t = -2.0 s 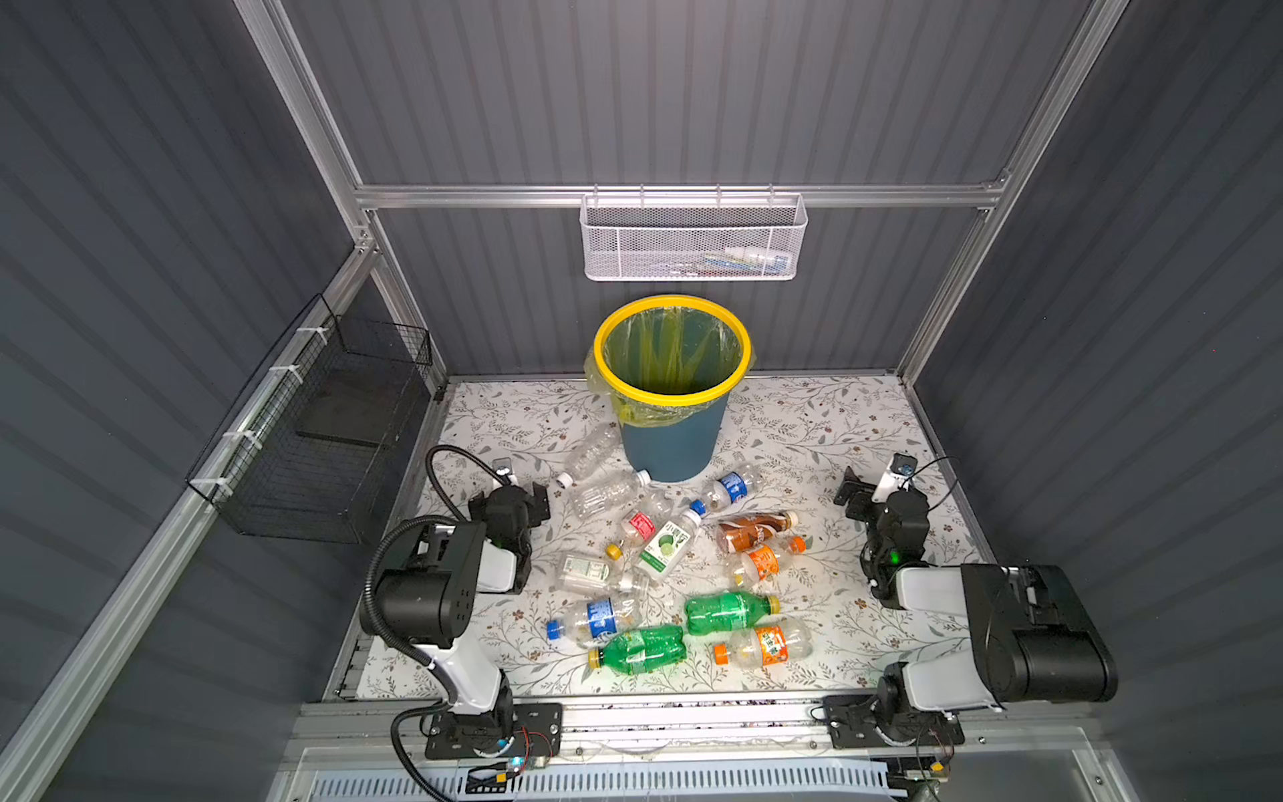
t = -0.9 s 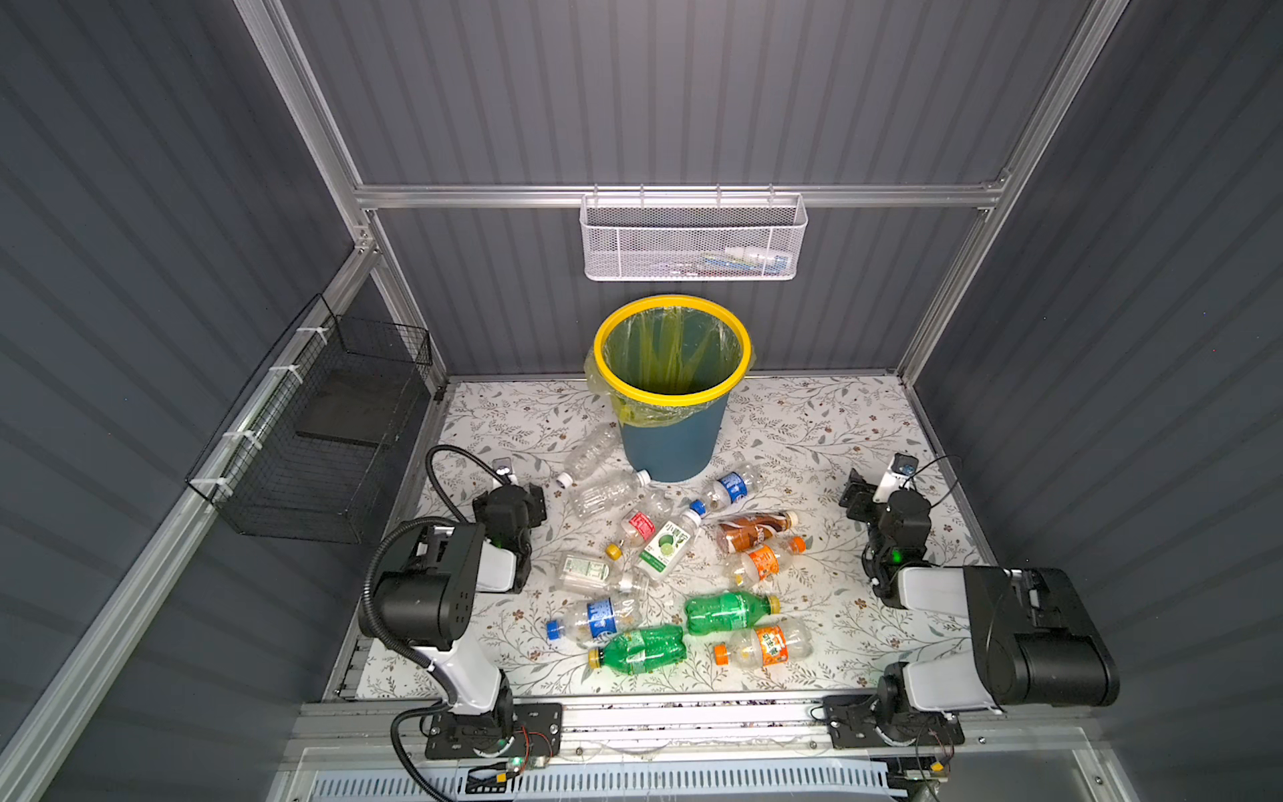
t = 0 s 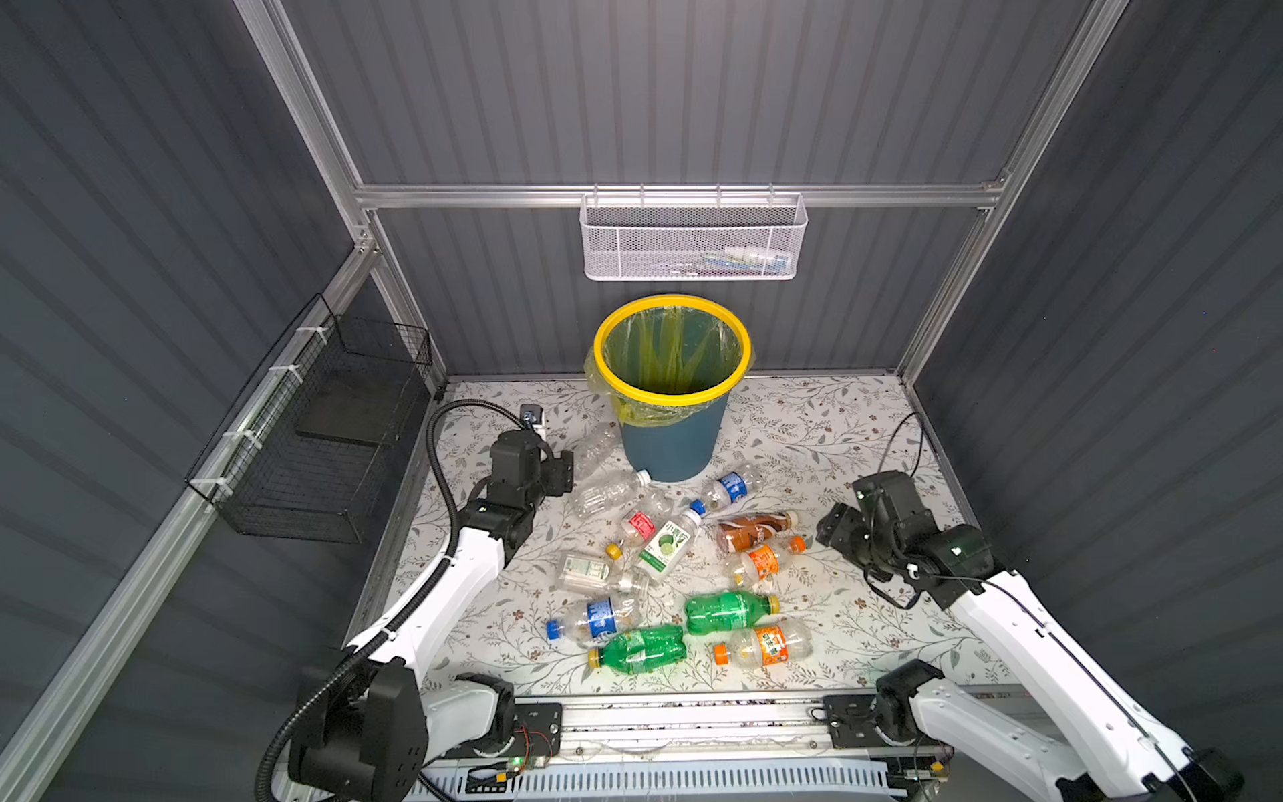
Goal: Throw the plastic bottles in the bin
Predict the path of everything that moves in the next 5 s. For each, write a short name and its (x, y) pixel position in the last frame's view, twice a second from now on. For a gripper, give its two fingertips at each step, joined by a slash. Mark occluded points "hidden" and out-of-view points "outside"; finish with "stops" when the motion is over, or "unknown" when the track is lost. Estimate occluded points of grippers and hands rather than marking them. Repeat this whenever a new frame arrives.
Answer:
clear bottle with orange label: (766, 646) (766, 646) (753, 653) (767, 658) (788, 655) (835, 601) (891, 389) (768, 215) hidden hidden hidden
left gripper: (555, 449)/(571, 459) (567, 455)/(579, 471) (571, 456)/(583, 474) (571, 458)/(583, 476) (571, 459)/(583, 477) (571, 457)/(583, 475) (570, 452)/(582, 471) (589, 475)/(592, 504) (611, 539)/(595, 570) (633, 583)/(616, 614) (706, 591)/(701, 630)
right gripper: (818, 535)/(836, 505) (774, 601)/(790, 577) (778, 659)/(762, 627) (793, 662)/(770, 632) (810, 655)/(784, 628) (855, 609)/(830, 578) (891, 415)/(872, 379) (771, 250)/(755, 210) (812, 329)/(801, 292) (833, 398)/(827, 368) (834, 416)/(828, 388)

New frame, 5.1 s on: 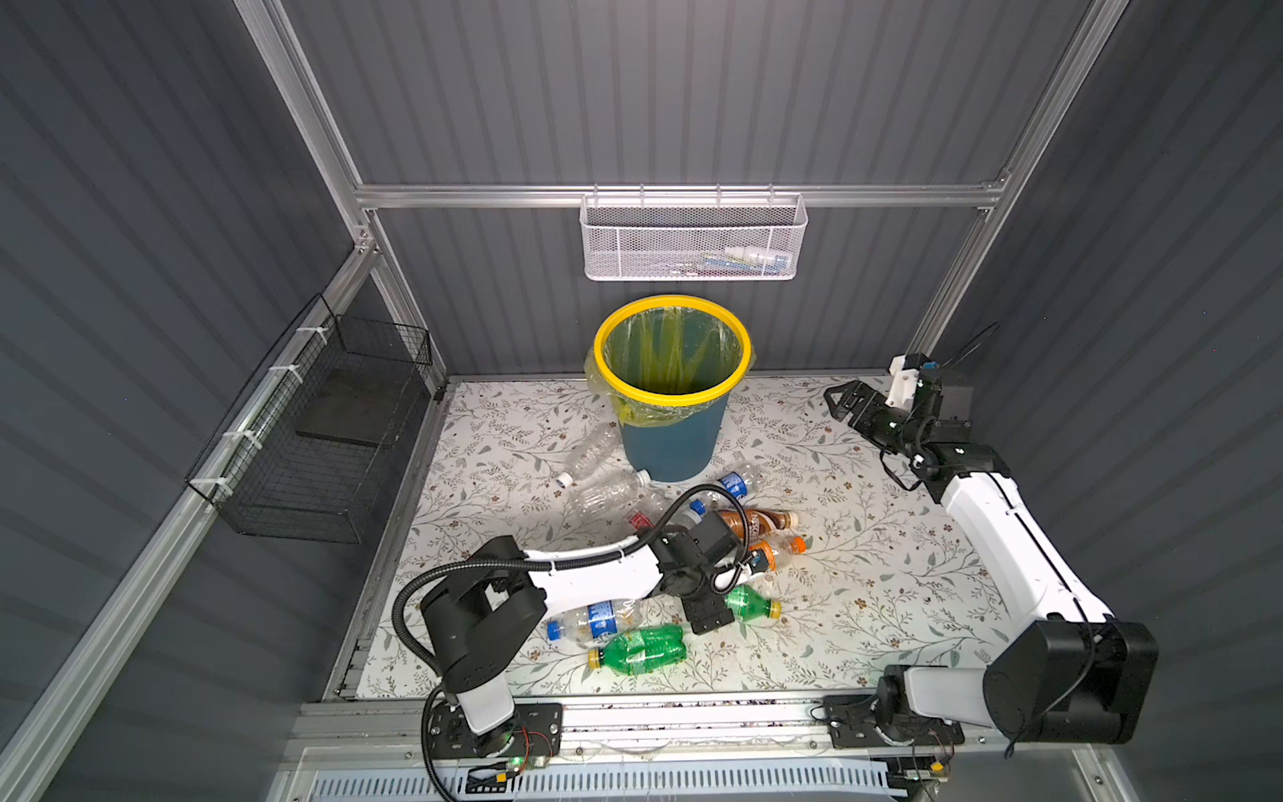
green bottle with yellow cap: (734, 604) (733, 602) (730, 604) (730, 577) (694, 455) hidden hidden (549, 429) stops
left gripper: (718, 591)/(714, 632) (719, 588)/(719, 629) (708, 591)/(706, 634) (702, 571)/(712, 608) (666, 459)/(694, 487) (637, 334)/(662, 359) (622, 302)/(631, 327) (568, 347)/(573, 376) (553, 388)/(565, 411) (544, 417)/(568, 431) (534, 413)/(559, 426)
right gripper: (834, 417)/(828, 389) (840, 425)/(832, 395) (838, 433)/(830, 405) (836, 439)/(828, 413) (840, 443)/(834, 415) (838, 446)/(830, 418) (828, 454)/(818, 427) (814, 463)/(802, 438) (797, 470)/(782, 446) stops

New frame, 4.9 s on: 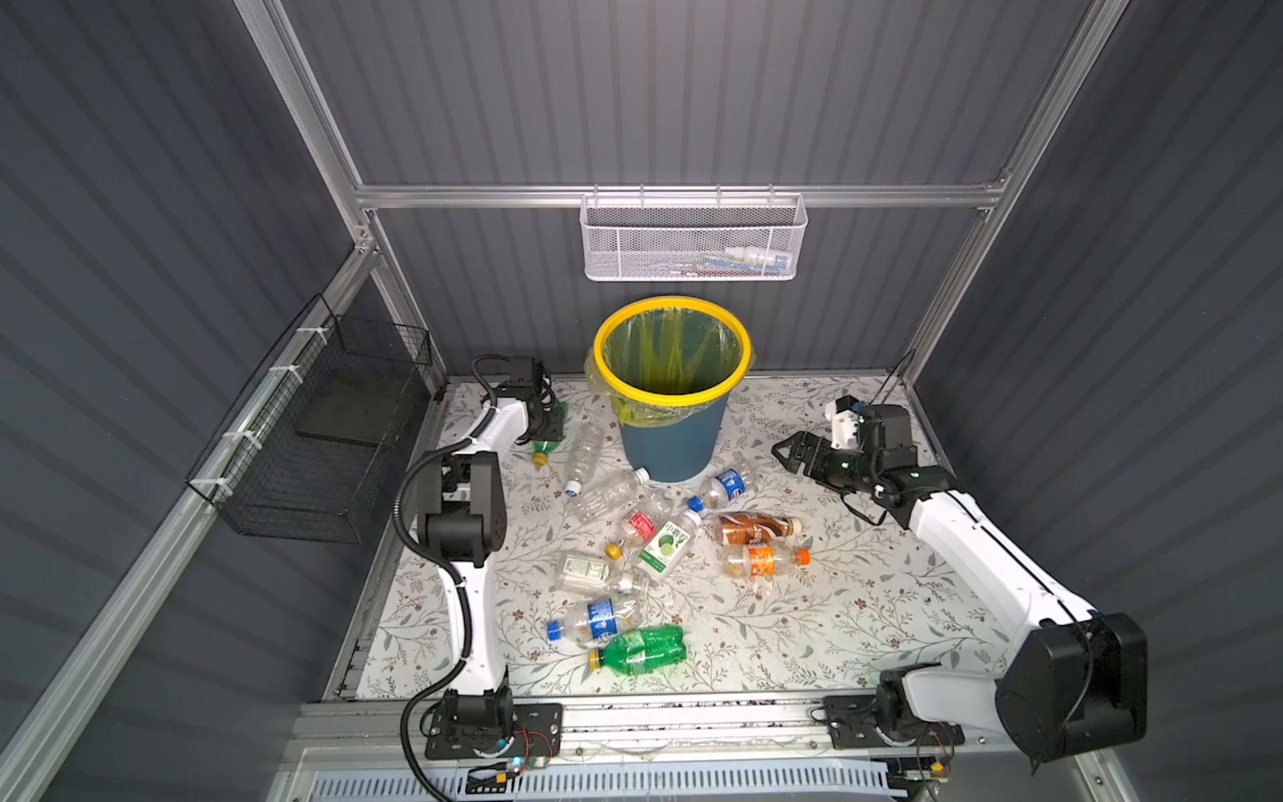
green bottle with yellow cap: (549, 431) (517, 379) (523, 281) hidden hidden hidden hidden hidden hidden hidden hidden
green bottle with yellow cap: (639, 650) (639, 650) (639, 650) (639, 650) (639, 650) (639, 650) (639, 650) (639, 651) (652, 636) (672, 604) (672, 604)
left gripper: (539, 417)/(563, 431) (501, 385)/(531, 393) (501, 317)/(541, 315) (634, 321)/(641, 351) (517, 373)/(531, 399) (526, 430)/(538, 461) (532, 444)/(544, 476) (534, 445)/(545, 477) (537, 448)/(546, 480) (541, 455)/(547, 487) (543, 465)/(549, 499)
right gripper: (788, 471)/(772, 447) (790, 469)/(776, 445) (788, 469)/(774, 445) (784, 475)/(770, 449) (746, 541)/(722, 517) (684, 638)/(675, 606) (662, 667)/(659, 628) (663, 670)/(662, 631) (678, 659)/(682, 622) (700, 634)/(710, 600) (700, 638)/(712, 602)

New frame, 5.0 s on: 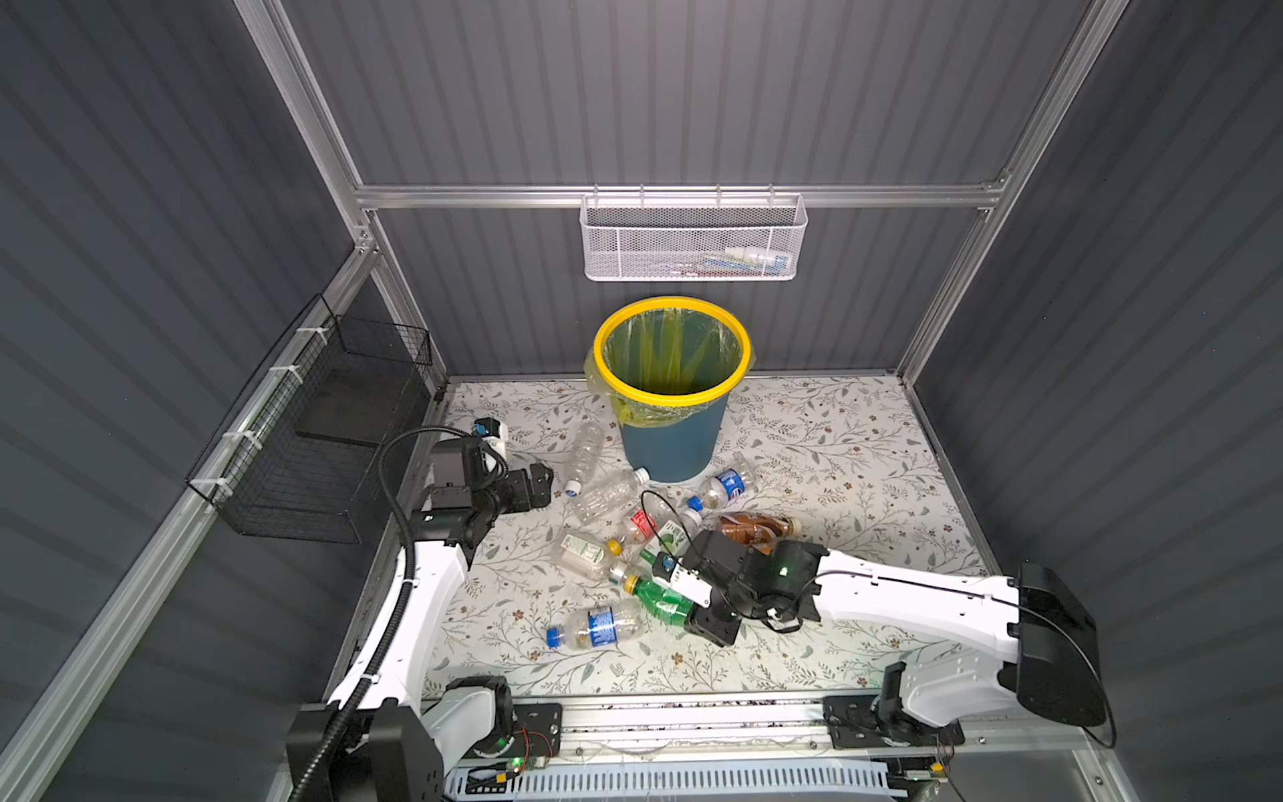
green bottle with yellow cap: (672, 604) (668, 630) (802, 458) (803, 267) hidden hidden hidden hidden hidden hidden hidden
clear bottle with blue label: (595, 628) (595, 622) (594, 616) (593, 614) (593, 614) (593, 614) (593, 614) (593, 618) (595, 616) (589, 569) (614, 420)
left gripper: (543, 465)/(549, 499) (543, 465)/(549, 499) (585, 487)/(574, 526) (613, 549)/(592, 582) (613, 588)/(589, 619) (609, 604)/(587, 640) (607, 607)/(597, 647) (605, 606)/(603, 646) (607, 599)/(607, 638) (615, 565)/(603, 601) (621, 422)/(636, 446)
right gripper: (700, 638)/(712, 601) (698, 662)/(708, 624) (791, 494)/(831, 480) (781, 316)/(827, 312) (752, 355)/(754, 327) (791, 393)/(783, 353) (812, 418)/(804, 380) (824, 425)/(814, 387) (830, 433)/(820, 399) (830, 457)/(820, 423) (825, 461)/(815, 427)

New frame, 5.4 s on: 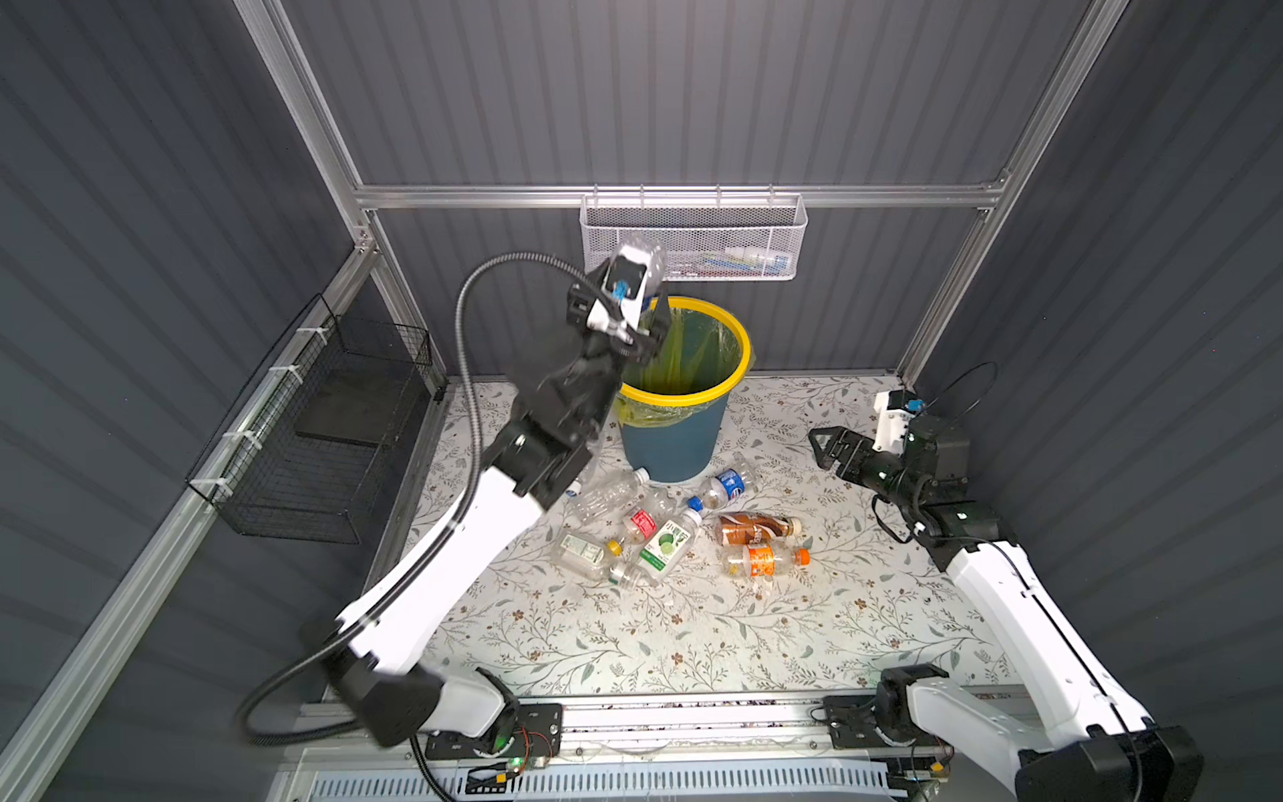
left gripper: (625, 297)/(664, 311) (620, 335)/(631, 362) (586, 395)/(590, 430) (563, 429)/(571, 464) (563, 434)/(569, 470) stops
right gripper: (820, 465)/(810, 431) (803, 497)/(790, 468) (785, 539)/(772, 512) (766, 567)/(751, 540) (768, 583)/(748, 554) (761, 594)/(752, 557) (756, 600)/(755, 559) (757, 595)/(760, 558) (757, 593)/(761, 555) (761, 599)/(765, 563) (772, 581)/(766, 544)

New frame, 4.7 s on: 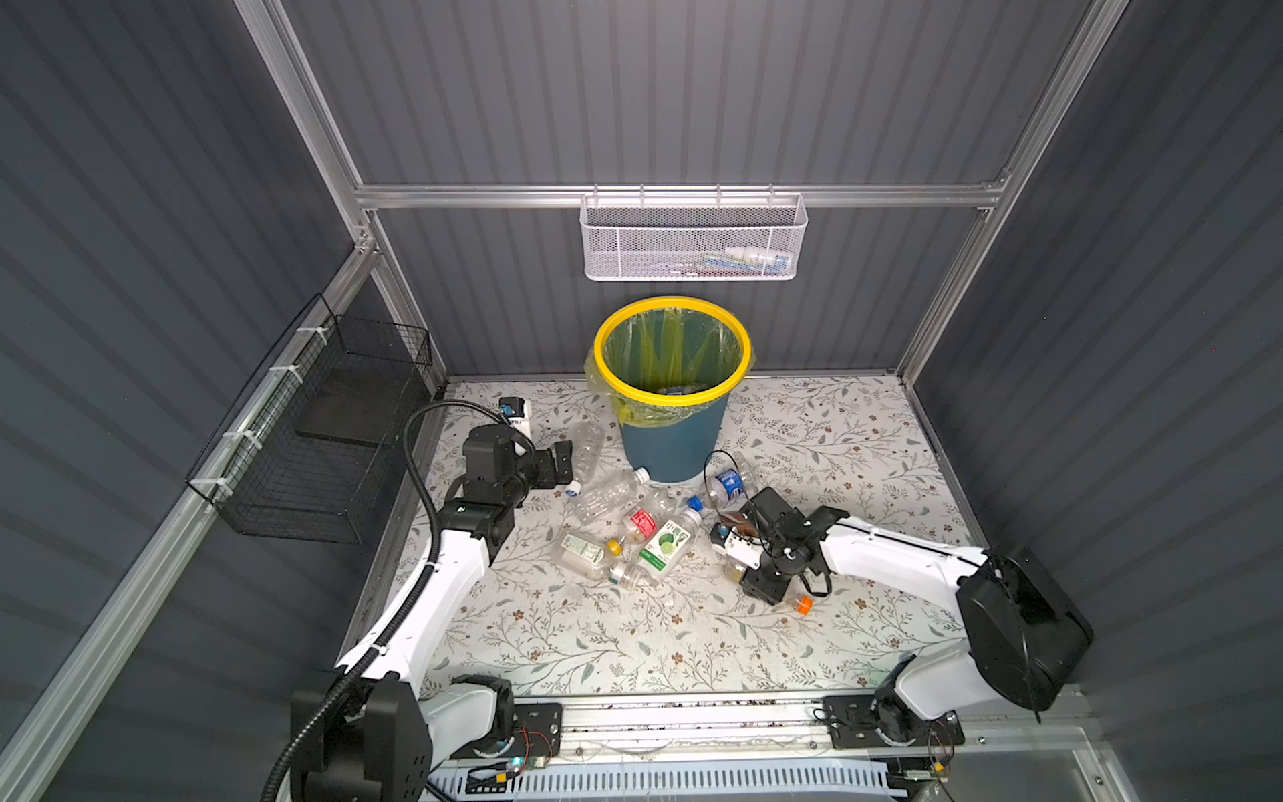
clear bottle with orange label: (770, 581) (775, 548) (804, 484) (848, 407) (730, 287) hidden hidden hidden hidden hidden hidden
left gripper: (565, 441)/(571, 477) (567, 441)/(573, 477) (570, 452)/(573, 488) (572, 458)/(573, 494) (582, 481)/(572, 521) (599, 524)/(577, 559) (598, 547)/(575, 577) (595, 551)/(577, 587) (591, 550)/(579, 588) (587, 555)/(575, 595) (589, 530)/(574, 574)
right gripper: (762, 601)/(766, 565) (778, 571)/(766, 534) (804, 519)/(788, 486) (824, 410)/(871, 421) (722, 311)/(753, 312) (793, 403)/(779, 359) (808, 453)/(794, 411) (808, 467)/(794, 425) (804, 471)/(792, 431) stops

